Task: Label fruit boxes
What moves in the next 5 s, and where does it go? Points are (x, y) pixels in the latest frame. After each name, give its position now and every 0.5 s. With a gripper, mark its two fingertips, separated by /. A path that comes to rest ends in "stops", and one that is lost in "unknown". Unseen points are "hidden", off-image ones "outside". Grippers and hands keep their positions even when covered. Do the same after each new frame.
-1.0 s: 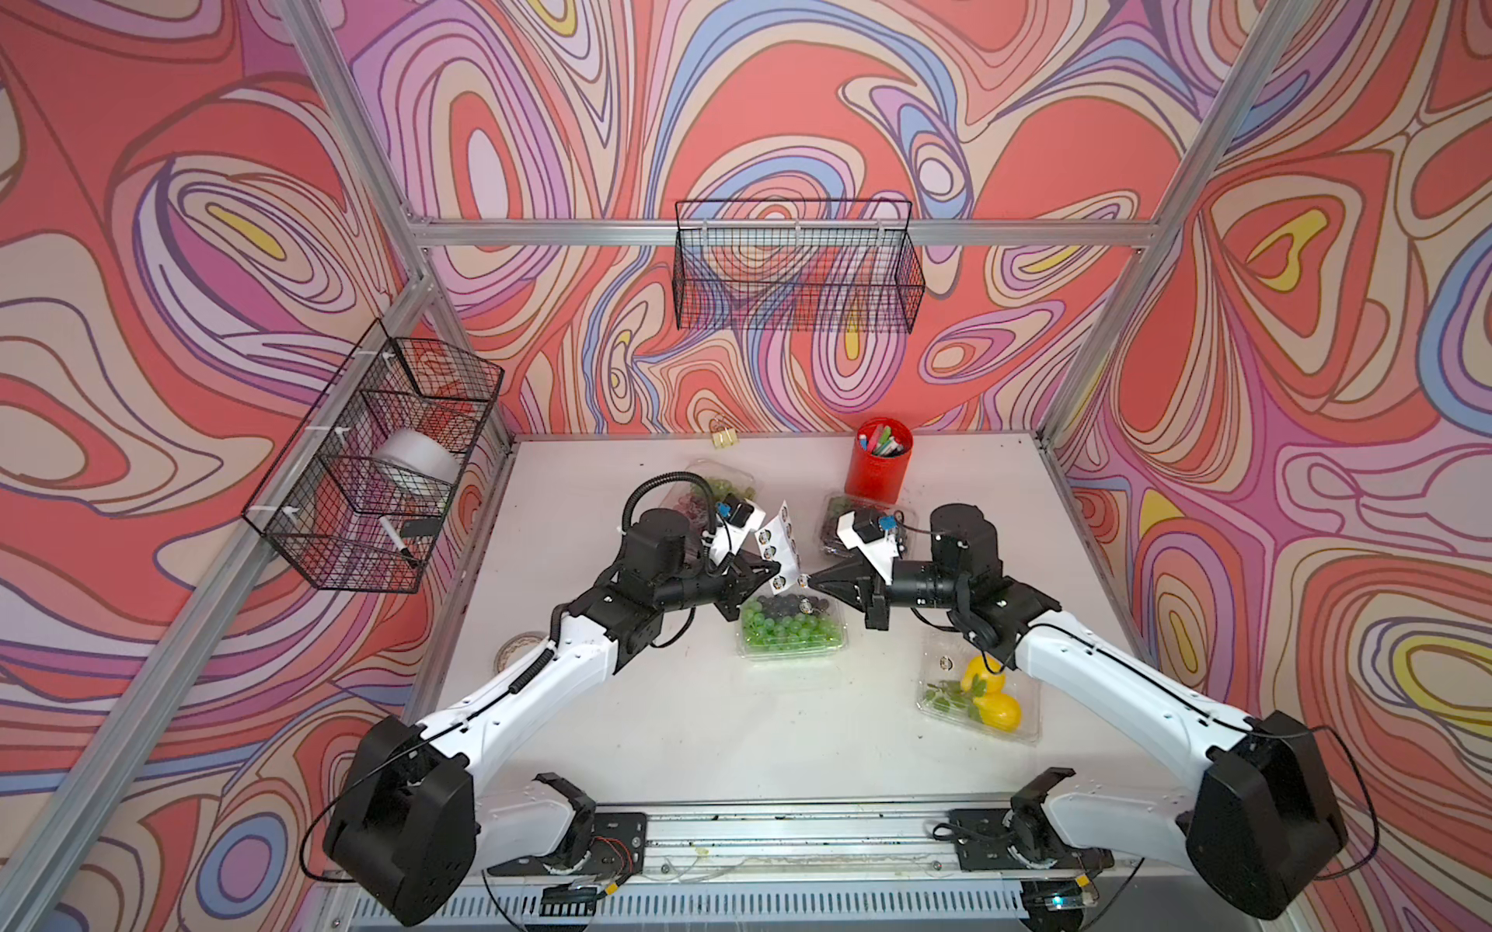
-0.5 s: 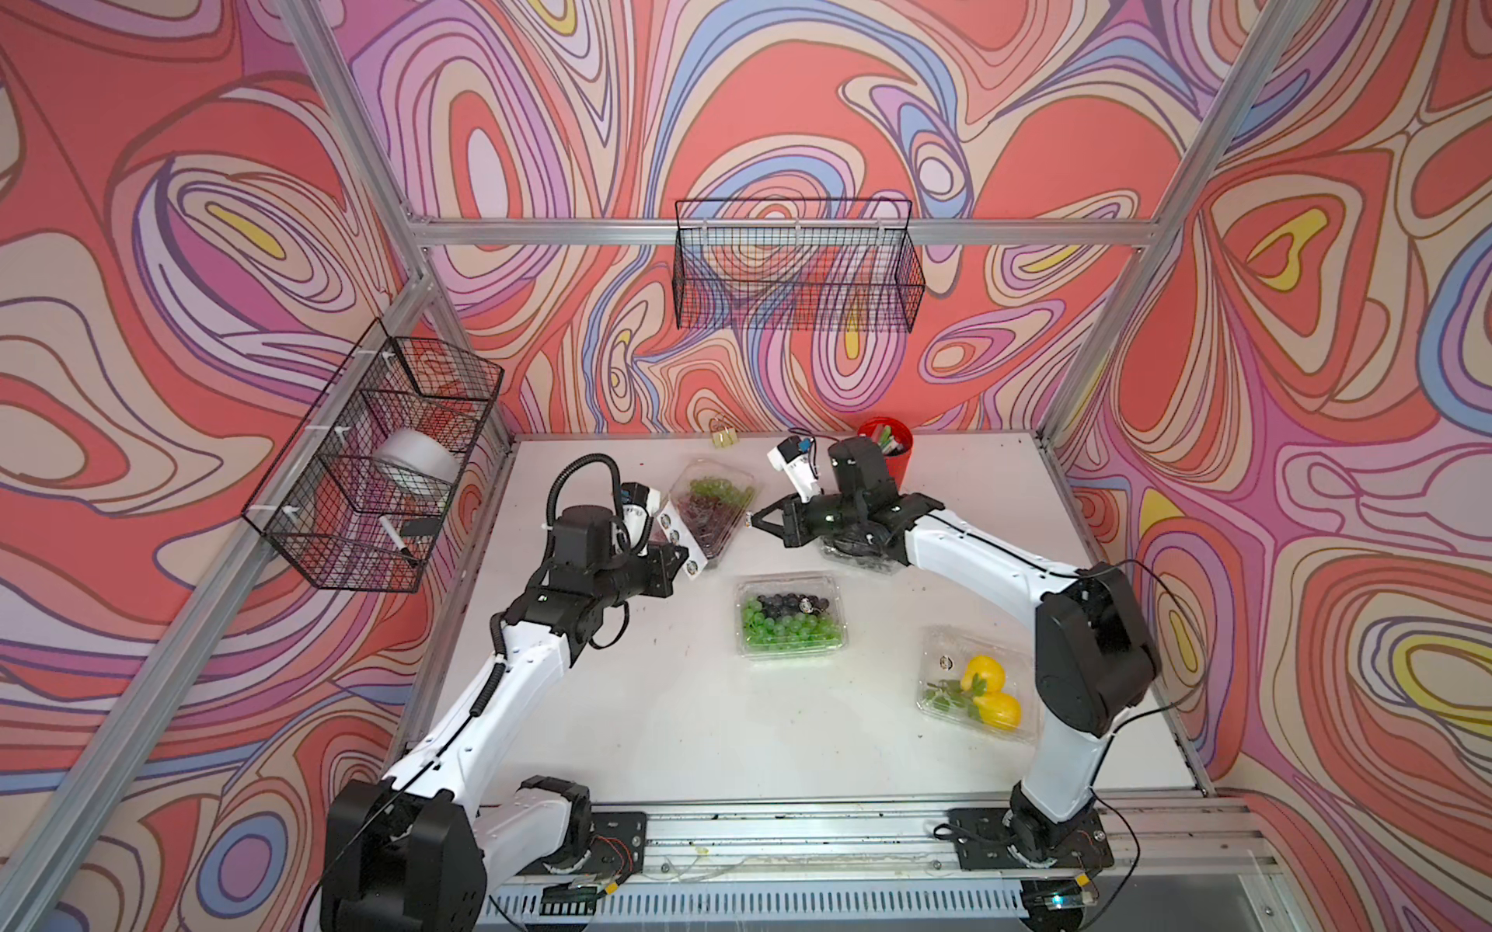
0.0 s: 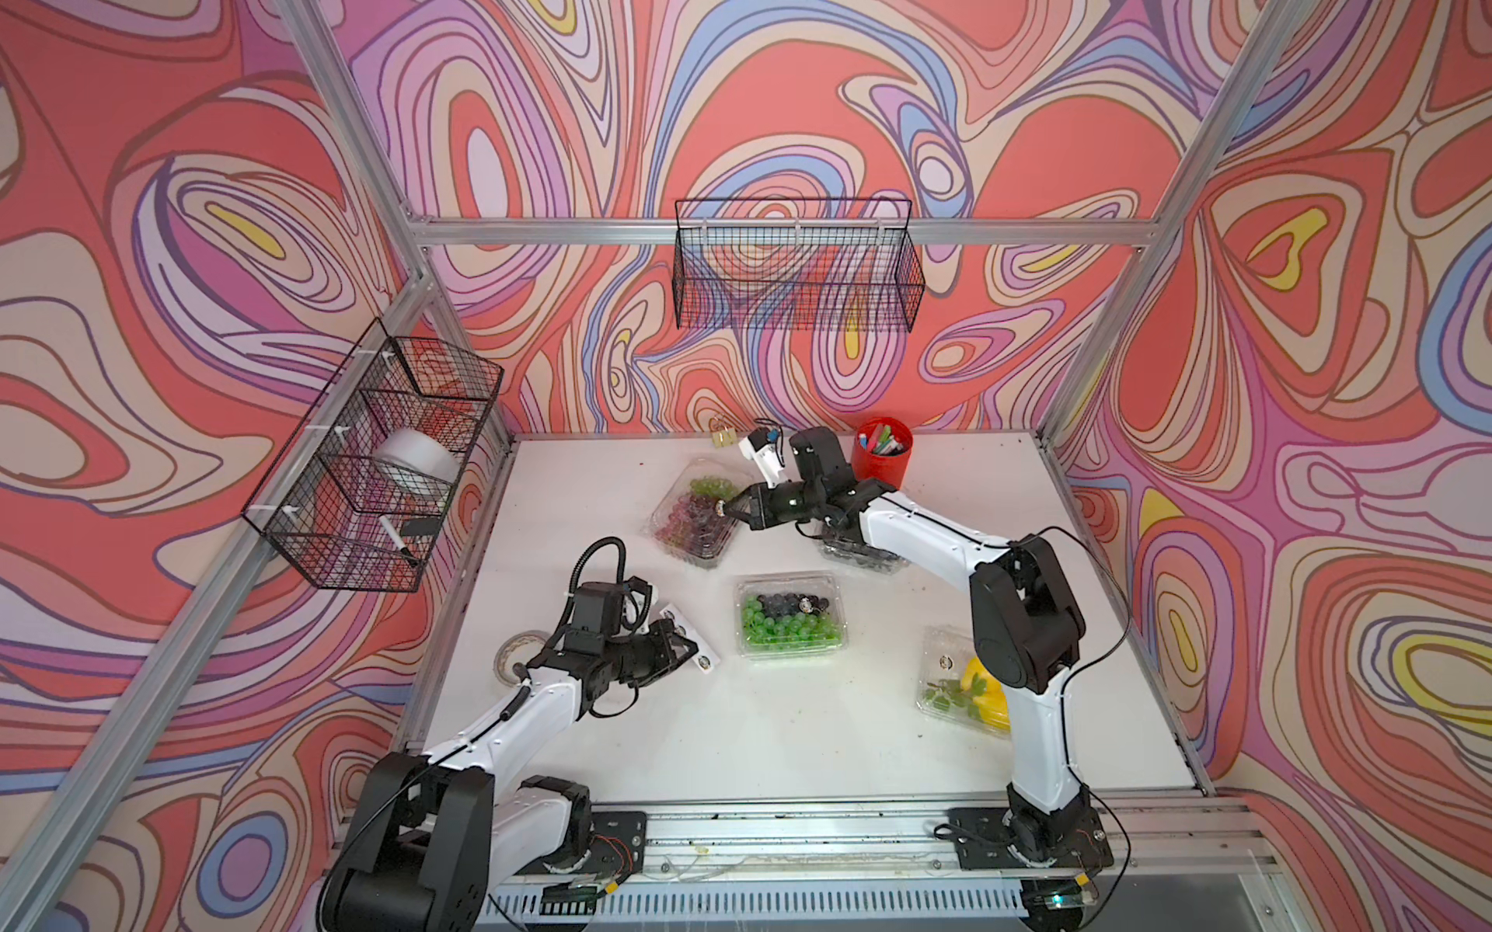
clear box of red and green grapes: (699, 515) (699, 515) (702, 517) (704, 522) (704, 522) (704, 522) (698, 539) (686, 565) stops
robot's left gripper: (695, 649)/(695, 649) (672, 658)/(690, 646) (642, 585)/(679, 572) (676, 476)/(718, 474) (691, 466)/(732, 469) (700, 448)/(739, 453) (700, 465)/(737, 472) (687, 488)/(727, 494) (647, 503)/(672, 498) (674, 543)/(680, 540) (691, 545)/(692, 545)
robot's right gripper: (724, 509)/(725, 509) (715, 508)/(715, 508) (738, 509)/(739, 509) (767, 504)/(768, 504) (772, 512)/(772, 512) (774, 513)/(775, 513) (775, 507)/(776, 507) (755, 501)/(756, 501) (707, 528)/(708, 528) (703, 551)/(704, 552) (704, 554)/(705, 554)

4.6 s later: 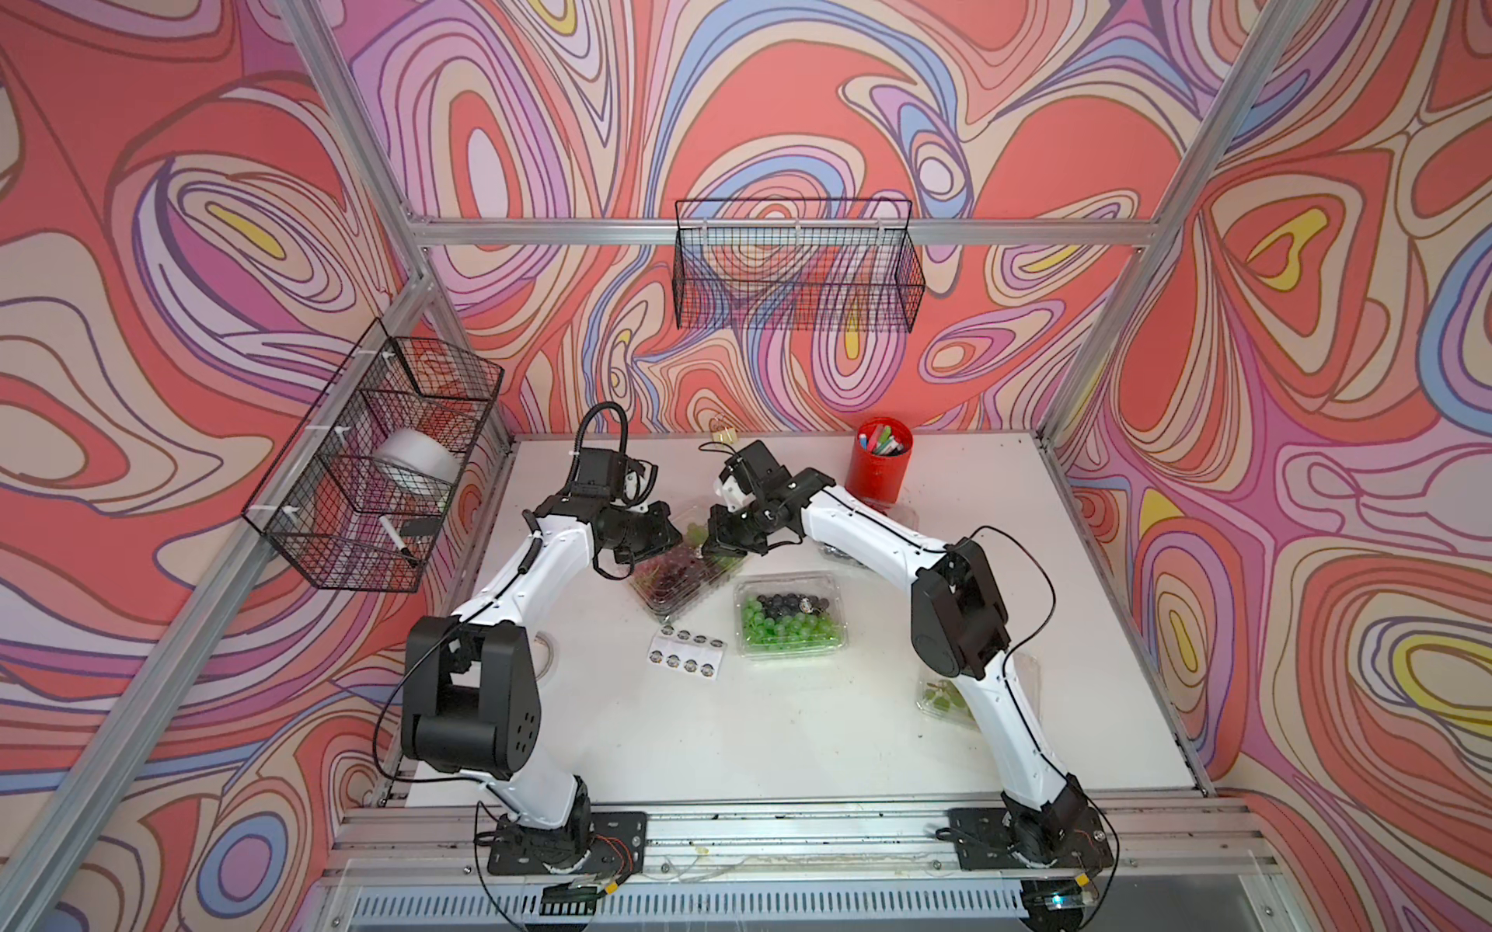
robot's left gripper: (677, 541)/(682, 539) (693, 547)/(694, 547) (697, 550)/(697, 550) (699, 552)/(699, 552) (698, 552)/(698, 552) (699, 552)/(699, 552) (690, 549)/(696, 547) (608, 531)/(664, 524) (588, 569)/(645, 567) stops
robot's right gripper: (703, 551)/(704, 551) (703, 552)/(704, 552) (704, 553)/(705, 553) (704, 554)/(705, 554) (708, 547)/(713, 548) (701, 547)/(702, 547) (704, 546)/(705, 546) (846, 487)/(894, 498) (961, 539)/(1018, 547) (946, 556)/(998, 560) (942, 534)/(994, 537)

